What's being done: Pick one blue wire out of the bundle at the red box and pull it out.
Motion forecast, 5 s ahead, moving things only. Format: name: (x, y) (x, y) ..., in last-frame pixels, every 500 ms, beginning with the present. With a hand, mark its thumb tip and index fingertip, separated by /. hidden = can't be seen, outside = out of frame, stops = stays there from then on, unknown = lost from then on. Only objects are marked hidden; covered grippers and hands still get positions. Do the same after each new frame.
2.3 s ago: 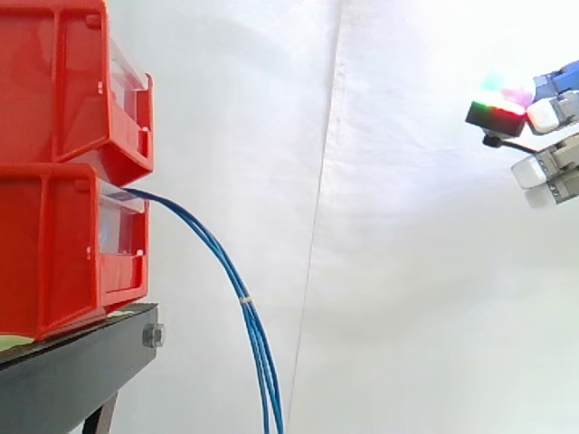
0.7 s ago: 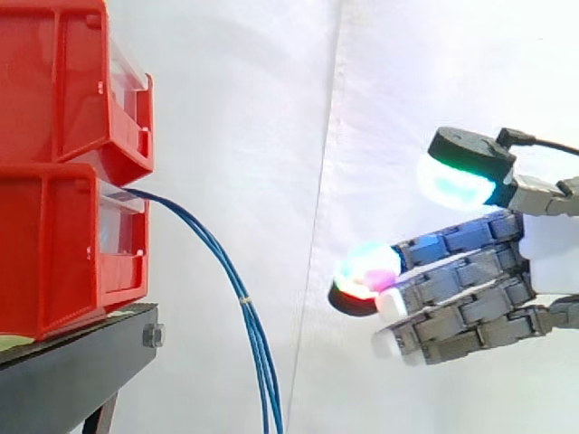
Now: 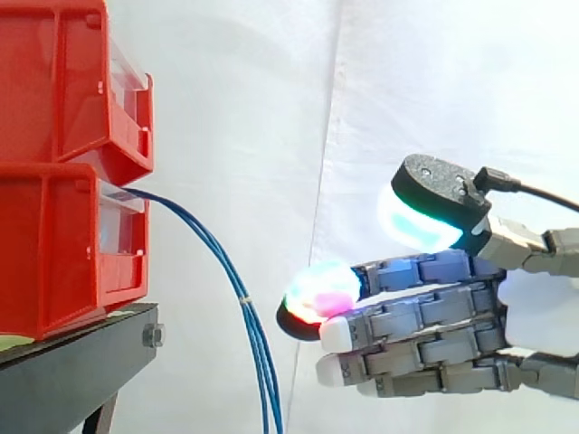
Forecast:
blue wire bundle: (240, 288) (240, 288) (240, 288) (241, 284) (239, 288) (239, 289) (241, 287) (242, 285) (242, 286) (245, 282) (248, 278)
five-fingered robot hand: (385, 204)/(291, 298) (324, 239)/(227, 336) (297, 270)/(200, 360) (289, 266)/(197, 352) (267, 295)/(188, 361) (258, 294)/(185, 347) (253, 279)/(182, 326) (248, 283)/(180, 318) (246, 290)/(178, 316) (247, 287)/(181, 310) (249, 282)/(185, 302)

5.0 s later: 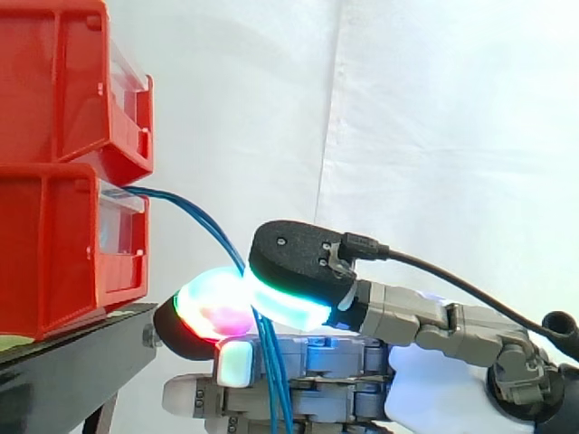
blue wire bundle: (248, 278) (265, 258) (266, 264) (274, 261) (283, 258) (289, 256) (288, 254) (286, 253) (289, 248) (295, 241) (300, 234)
five-fingered robot hand: (249, 282)/(185, 302) (261, 241)/(198, 260) (262, 246)/(210, 271) (266, 231)/(215, 263) (269, 217)/(220, 254) (271, 206)/(224, 247) (268, 208)/(224, 246) (266, 210)/(223, 246) (267, 203)/(226, 241) (271, 190)/(231, 233) (275, 177)/(237, 224)

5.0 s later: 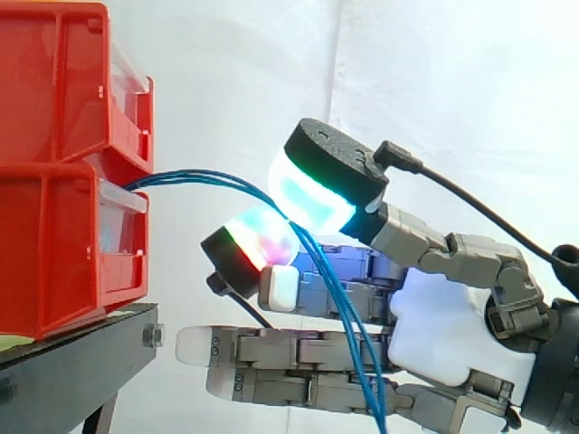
blue wire bundle: (300, 234) (302, 237) (304, 237) (301, 234) (297, 229) (308, 224) (313, 225) (313, 226) (307, 224) stops
five-fingered robot hand: (275, 177)/(237, 224) (273, 181)/(236, 227) (277, 173)/(235, 227) (279, 168)/(234, 225) (272, 178)/(236, 218) (275, 164)/(242, 208) (275, 159)/(243, 208) (277, 155)/(241, 209) (274, 158)/(239, 210) (271, 162)/(236, 211) (273, 161)/(236, 206)

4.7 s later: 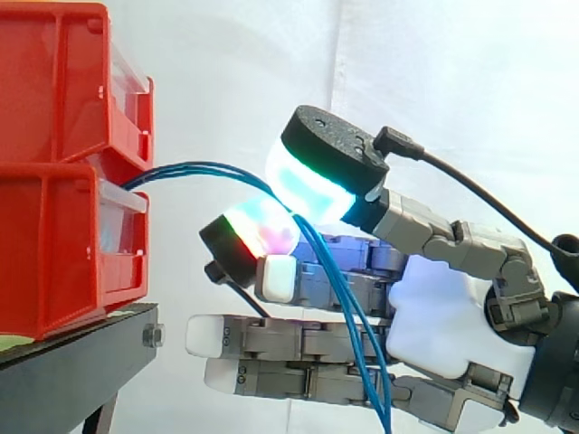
blue wire bundle: (303, 224) (304, 221) (294, 218) (303, 211) (295, 216) (293, 219) (292, 224) (295, 235) (289, 252) (298, 246) (307, 240)
five-fingered robot hand: (271, 163)/(235, 211) (275, 160)/(236, 203) (267, 175)/(229, 197) (280, 148)/(227, 188) (272, 160)/(223, 197) (269, 164)/(229, 200) (269, 170)/(228, 208) (270, 179)/(231, 222) (265, 205)/(233, 248) (269, 192)/(238, 240) (273, 180)/(243, 232)

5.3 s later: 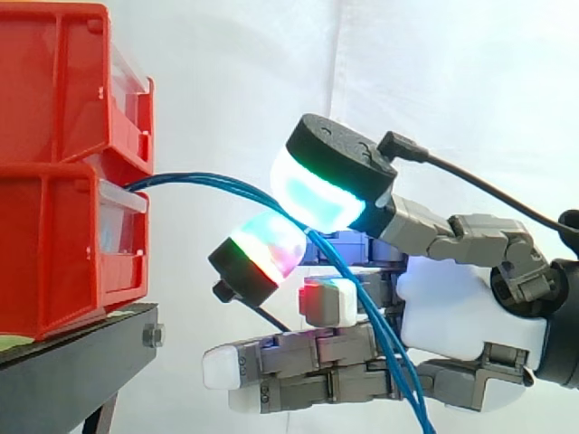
blue wire bundle: (312, 236) (310, 236) (304, 235) (304, 236) (304, 237) (304, 237) (301, 238) (296, 243) (292, 244) stops
five-fingered robot hand: (276, 172)/(246, 228) (275, 178)/(250, 231) (275, 183)/(248, 229) (276, 177)/(241, 228) (275, 177)/(241, 229) (273, 180)/(244, 229) (273, 183)/(241, 228) (271, 191)/(236, 233) (269, 197)/(233, 236) (268, 200)/(233, 235) (266, 205)/(232, 239)

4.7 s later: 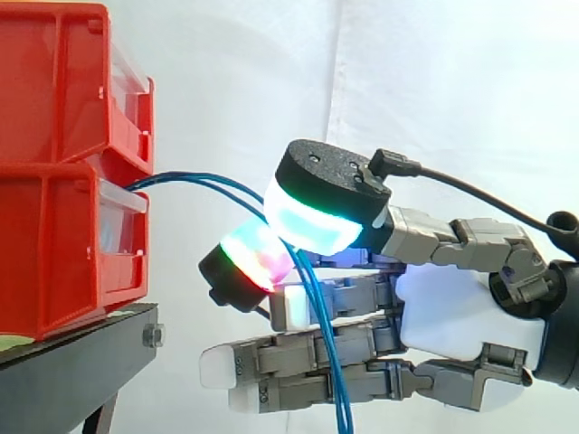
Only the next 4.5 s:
blue wire bundle: (289, 244) (289, 250) (290, 255) (295, 257) (295, 257) (300, 260) (288, 256) (284, 254) (272, 253) (262, 266)
five-fingered robot hand: (268, 202)/(233, 235) (265, 208)/(231, 242) (263, 213)/(230, 248) (263, 213)/(228, 248) (261, 211)/(231, 248) (261, 211)/(228, 248) (260, 213)/(229, 248) (260, 214)/(222, 245) (256, 227)/(209, 237) (257, 277)/(177, 233)

